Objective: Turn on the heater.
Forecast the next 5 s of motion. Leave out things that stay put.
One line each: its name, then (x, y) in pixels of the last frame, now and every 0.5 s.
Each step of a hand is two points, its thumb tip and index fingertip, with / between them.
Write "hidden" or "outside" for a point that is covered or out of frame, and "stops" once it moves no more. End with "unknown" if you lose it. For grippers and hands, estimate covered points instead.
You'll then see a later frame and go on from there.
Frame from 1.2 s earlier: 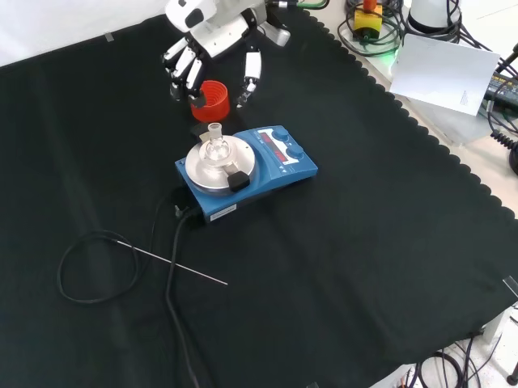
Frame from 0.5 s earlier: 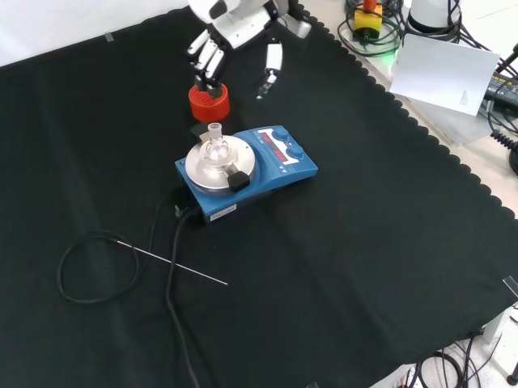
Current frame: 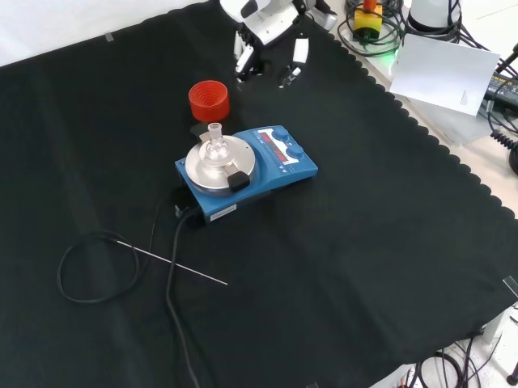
white five-fingered robot hand: (281, 86)/(257, 73) (289, 91)/(263, 86) (298, 96)/(268, 99) (307, 101)/(274, 112) (317, 111)/(286, 125) (323, 115)/(292, 132) (325, 118)/(294, 136) (325, 120)/(294, 139) (325, 122)/(293, 141) stops

